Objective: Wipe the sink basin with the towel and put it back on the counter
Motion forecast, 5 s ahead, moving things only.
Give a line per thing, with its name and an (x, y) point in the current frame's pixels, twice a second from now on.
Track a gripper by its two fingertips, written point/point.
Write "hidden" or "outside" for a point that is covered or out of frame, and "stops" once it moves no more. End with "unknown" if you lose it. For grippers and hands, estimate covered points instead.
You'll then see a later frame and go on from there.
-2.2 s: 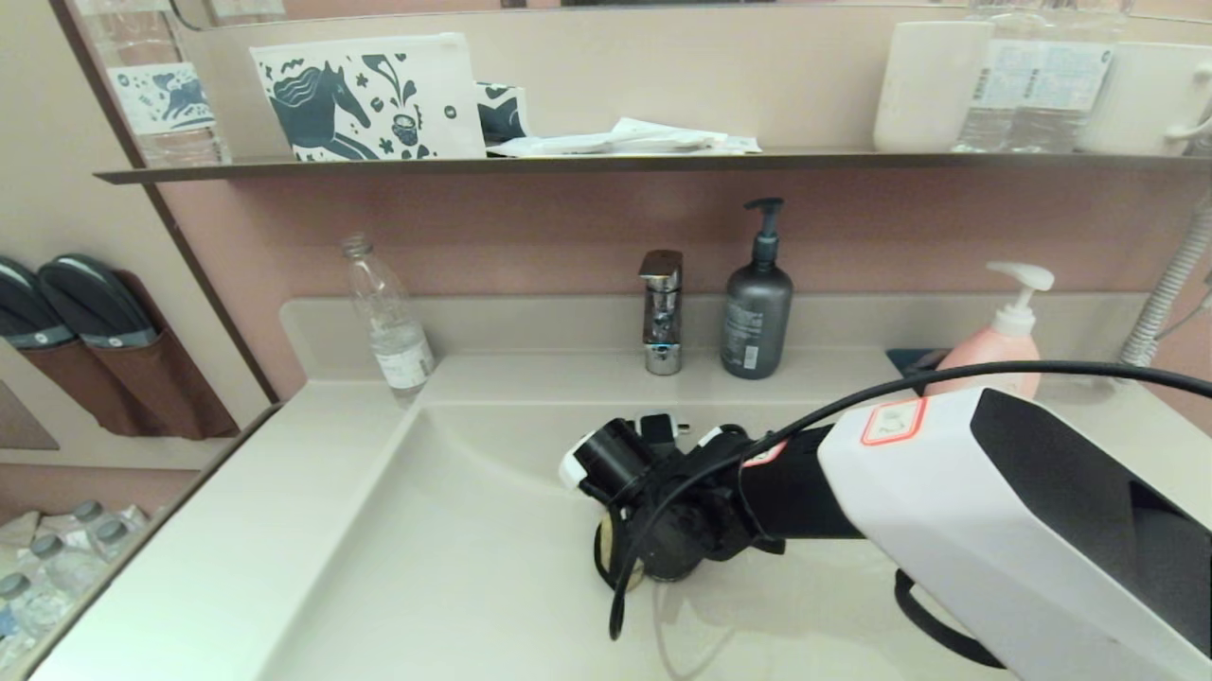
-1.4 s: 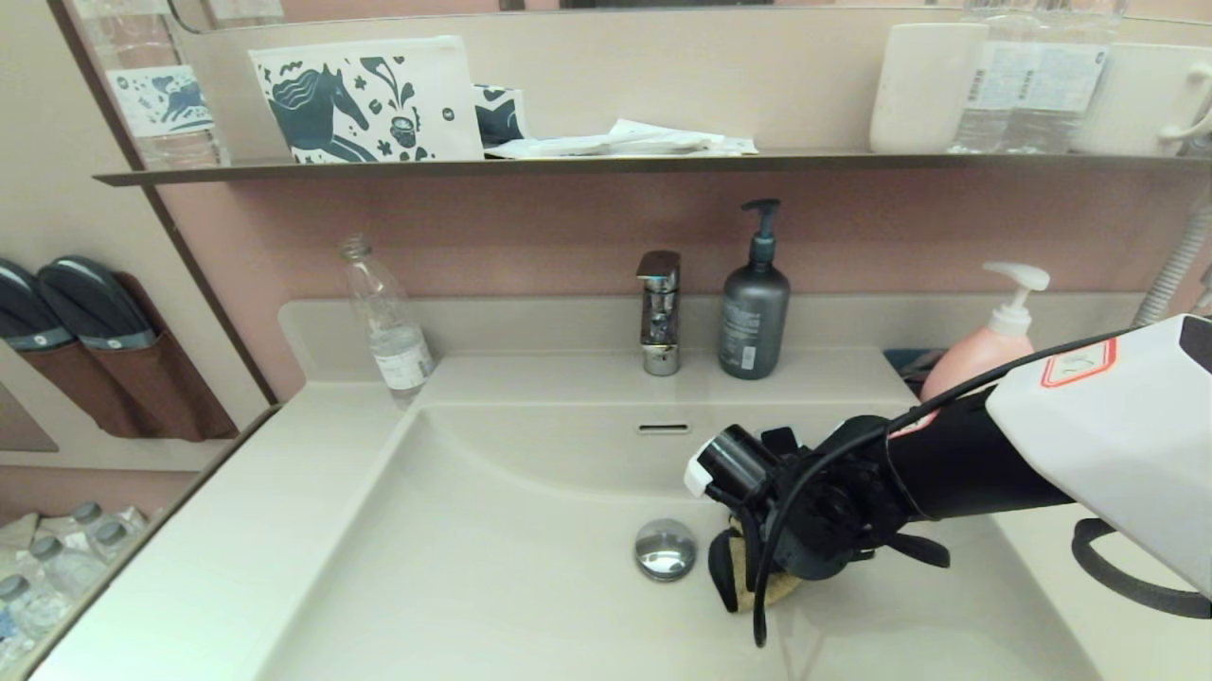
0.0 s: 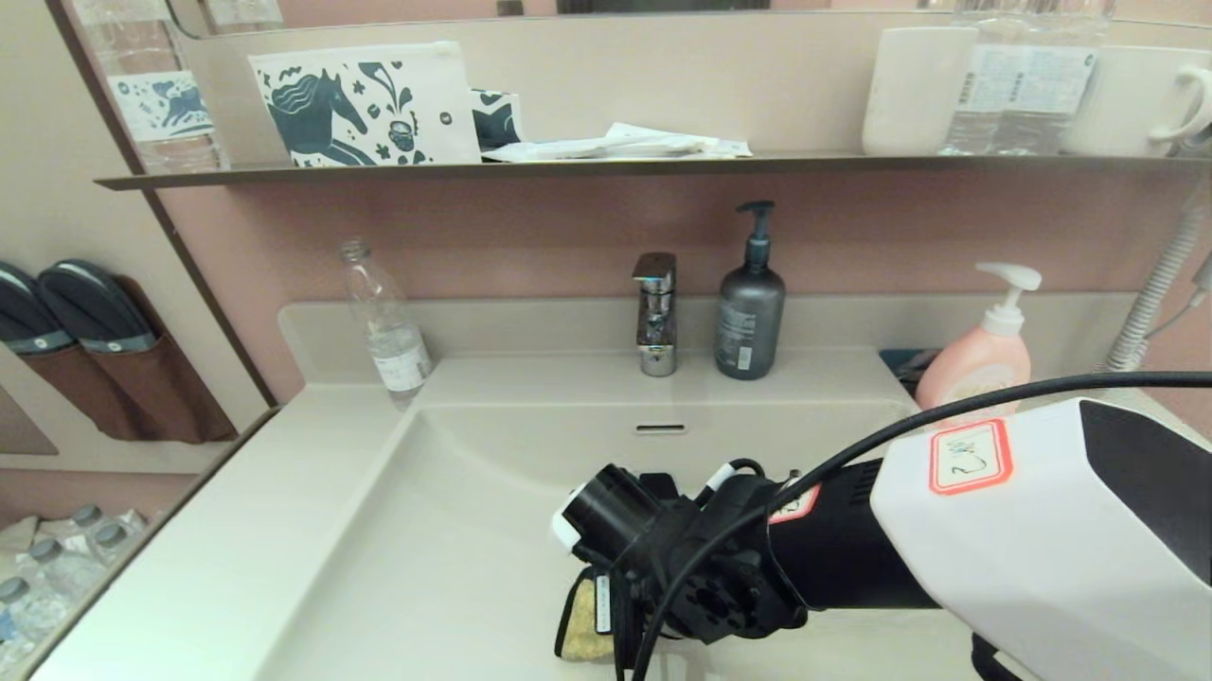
yellow towel with black trim: (606, 617) (553, 578) (543, 551) (565, 540) (611, 536) (667, 532) (695, 571) (716, 619) (642, 645) (571, 618) (539, 585)
robot's right gripper: (634, 604)/(640, 604) (580, 564)/(586, 564) (569, 532)/(574, 532) (602, 503)/(607, 502) (648, 497)/(653, 497) (707, 499)/(712, 498) (778, 536)/(784, 534) (759, 603)/(766, 602) (677, 621)/(683, 619) (604, 596)/(610, 594) (569, 556)/(575, 555)

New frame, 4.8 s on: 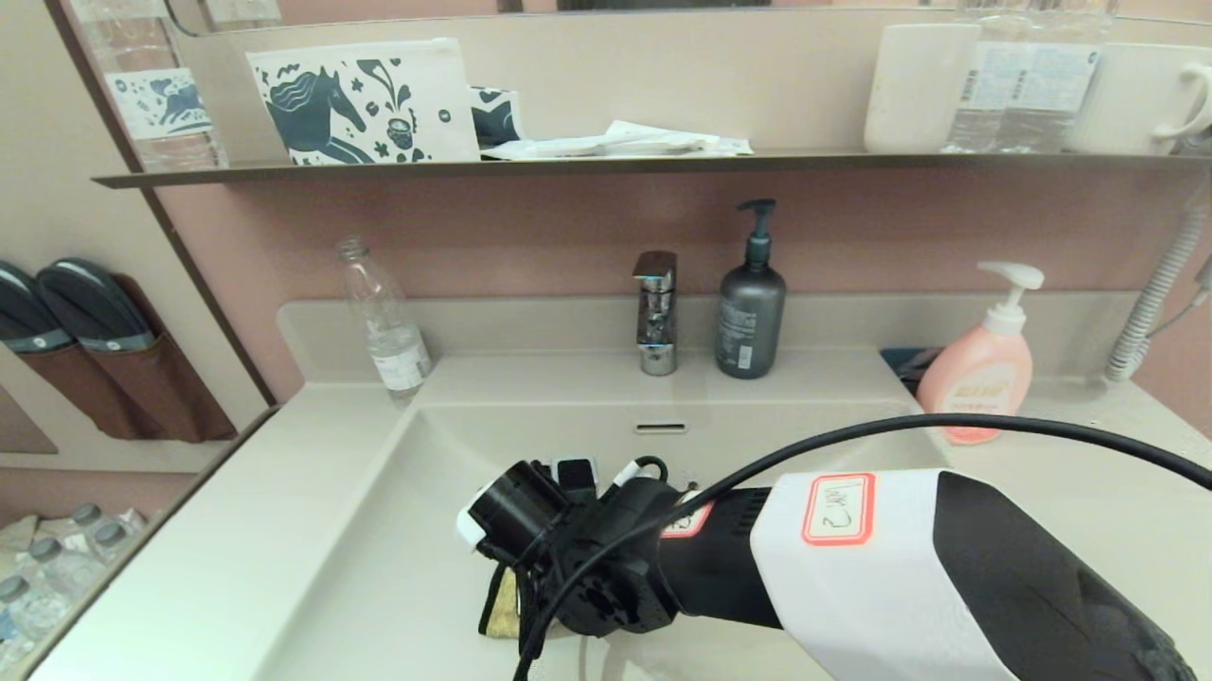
yellow towel with black trim: (528, 602) (557, 560) (614, 533) (672, 532) (732, 579) (772, 637) (831, 636) (905, 600) (938, 584) (945, 557) (911, 509)
robot's right gripper: (568, 573)/(574, 572) (598, 528)/(604, 528) (651, 504)/(656, 504) (721, 522)/(727, 521) (795, 576)/(801, 575) (808, 627)/(815, 625) (855, 581)/(863, 580) (931, 555)/(940, 555) (978, 521)/(988, 521) (983, 506)/(993, 506) (935, 456)/(943, 456)

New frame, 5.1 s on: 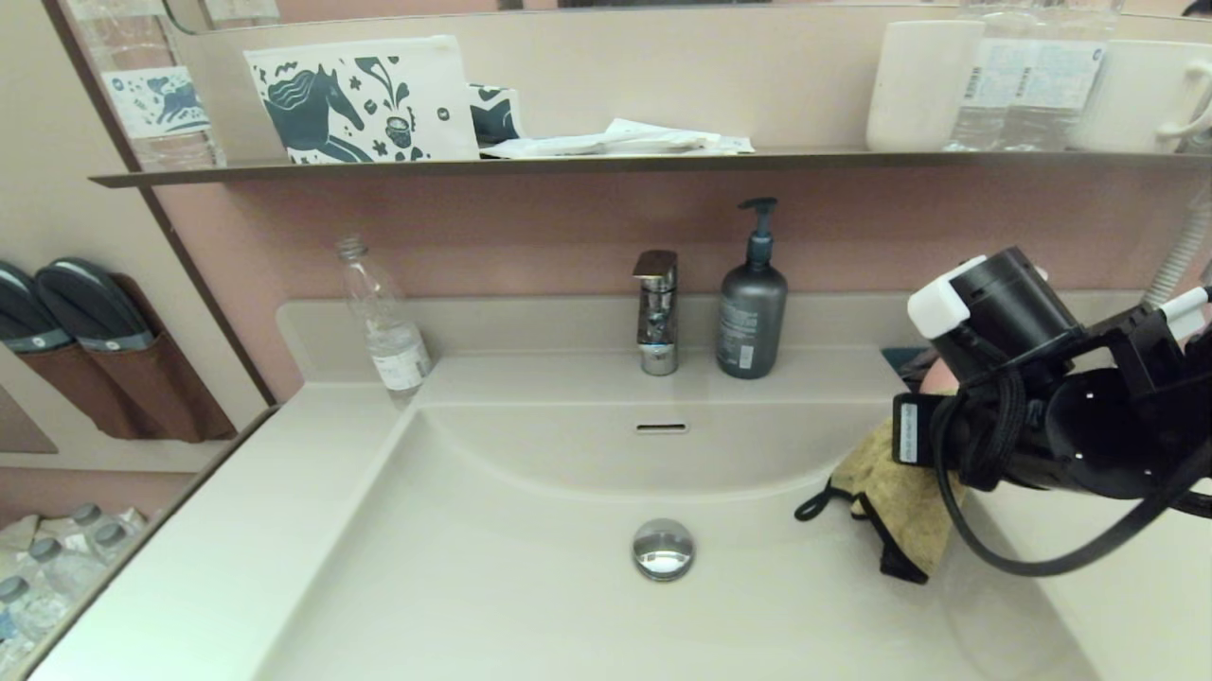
yellow towel with black trim: (901, 496) (868, 427) (850, 418) (850, 420) (850, 422) (854, 420) (854, 424) (838, 454) (847, 431) (849, 410) (844, 408)
robot's right gripper: (923, 428)/(931, 429) (887, 360)/(894, 361) (857, 348)/(864, 349) (848, 360)/(854, 360) (836, 385)/(841, 385) (837, 378)/(843, 379) (847, 377)/(852, 378) (846, 393)/(852, 393) (847, 361)/(852, 362) (836, 334)/(842, 335) (808, 354)/(813, 355)

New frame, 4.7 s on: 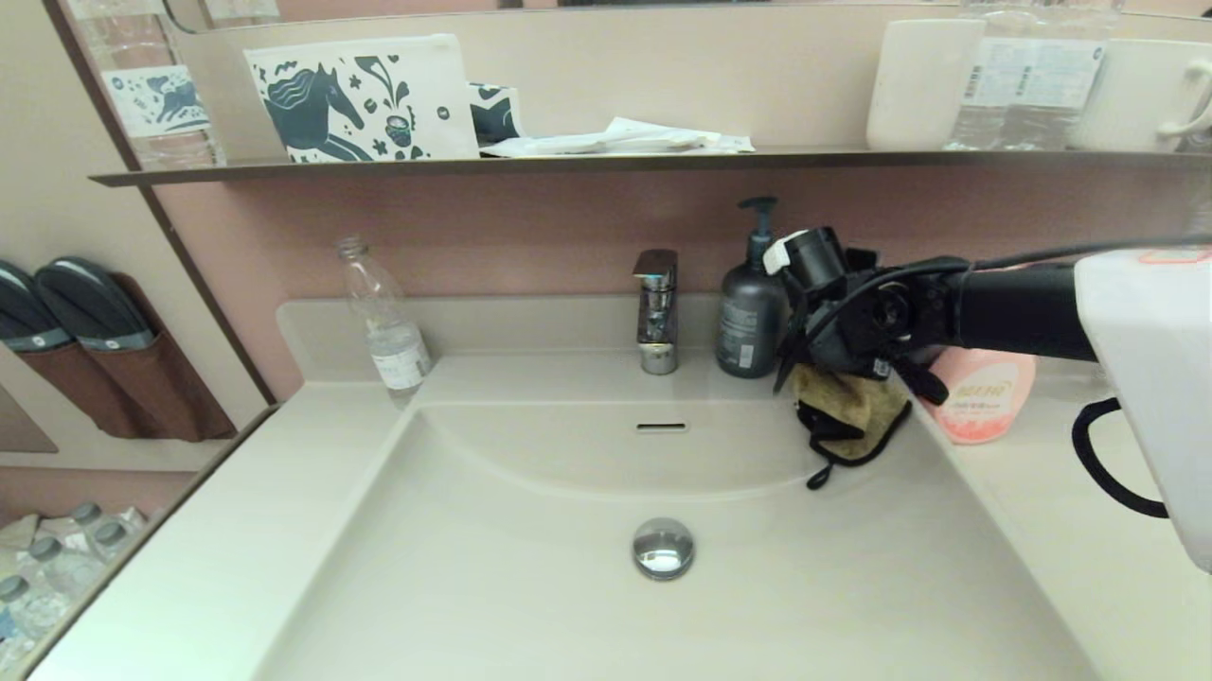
yellow towel with black trim: (848, 409) (840, 407) (855, 408) (875, 409) (854, 413) (832, 417) (857, 412) (839, 432) (768, 461) (711, 459) (706, 444)
robot's right gripper: (827, 346)/(832, 347) (800, 360)/(805, 361) (828, 363)/(833, 364) (863, 355)/(868, 356) (819, 361)/(825, 361) (800, 364)/(806, 364) (845, 359)/(850, 359) (827, 376)/(832, 376) (755, 399)/(760, 399) (686, 389)/(691, 389) (700, 378)/(705, 379)

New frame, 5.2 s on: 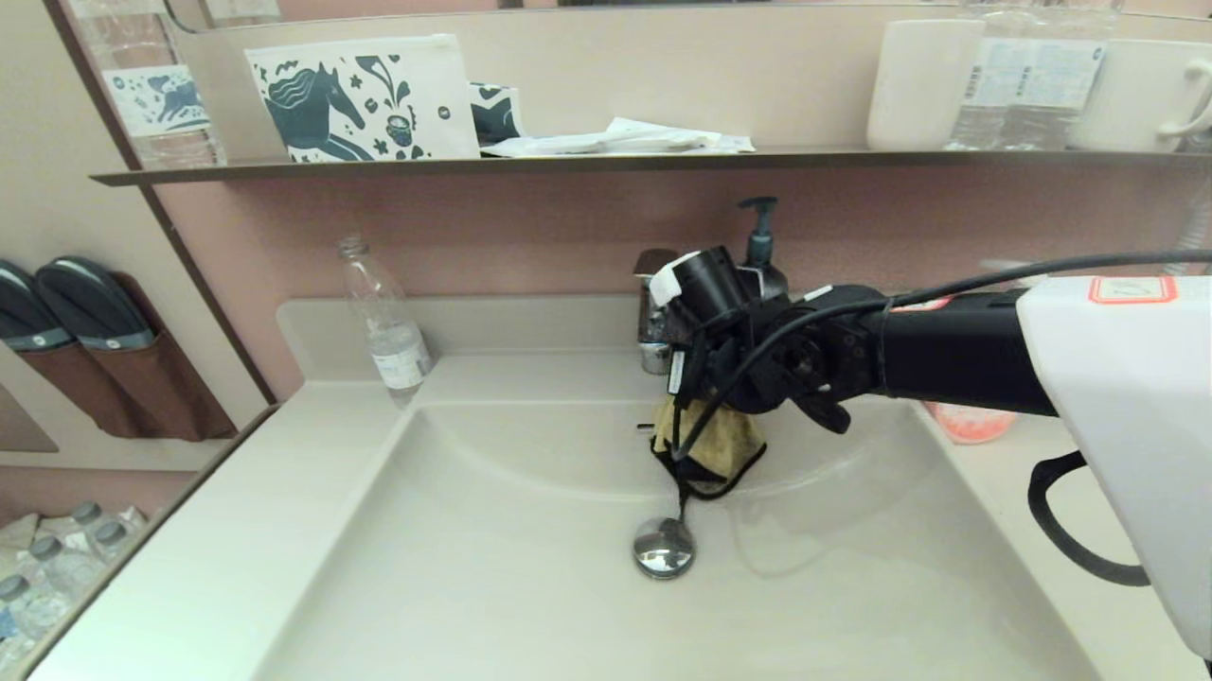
yellow towel with black trim: (708, 439) (714, 437) (716, 437) (734, 440) (754, 444) (782, 448) (832, 446) (875, 470) (987, 487) (1137, 487) (1159, 507)
robot's right gripper: (708, 370)/(713, 371) (721, 372)/(726, 373) (715, 374)/(720, 375) (742, 389)/(747, 389) (776, 406)/(781, 406) (806, 408)/(812, 408) (859, 403)/(865, 404) (904, 423)/(910, 424) (1019, 420)/(1028, 421) outside (1198, 424)/(1209, 426)

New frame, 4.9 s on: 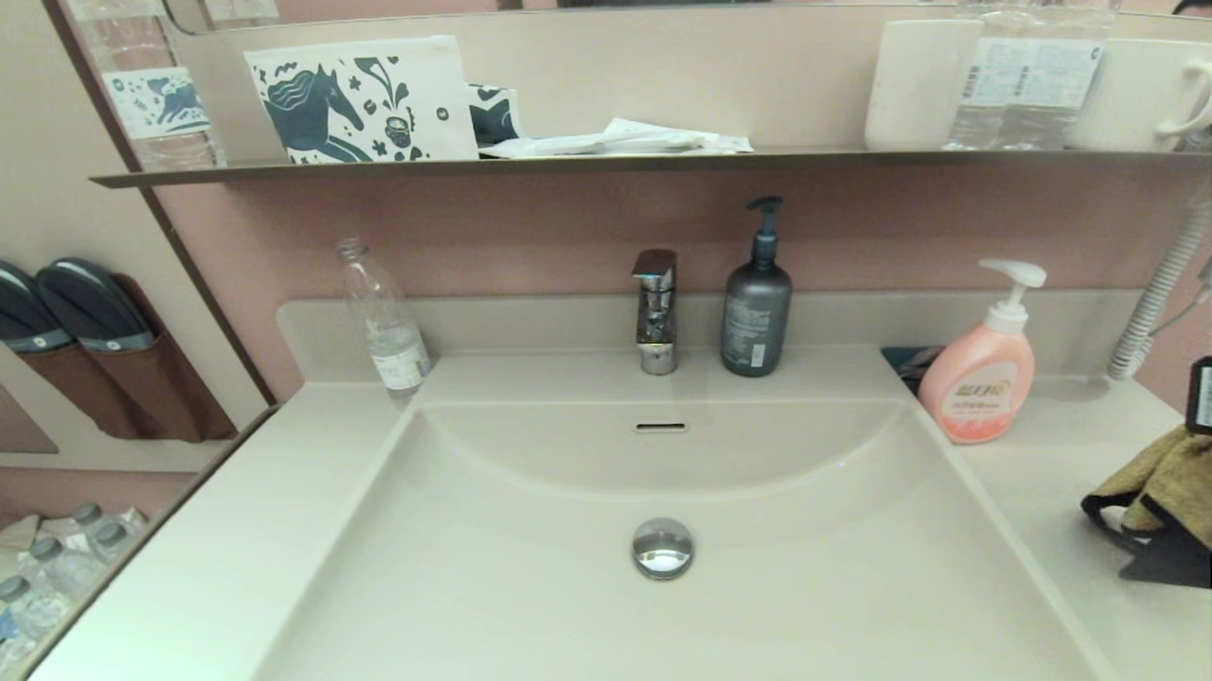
yellow towel with black trim: (1170, 501) (1092, 542) (1079, 560) (1076, 560) (1071, 548) (1065, 535) (1058, 522) (1040, 506) (1022, 490) (1011, 479) (1026, 491)
robot's right gripper: outside (1096, 472)/(1105, 474) (1046, 533)/(1055, 535) (991, 514)/(999, 516) (1025, 500)/(1033, 501) (1009, 487)/(1018, 488) (971, 454)/(978, 456) (954, 425)/(960, 427) (942, 404)/(948, 406) (942, 420)/(948, 423) (1026, 456)/(1034, 458)

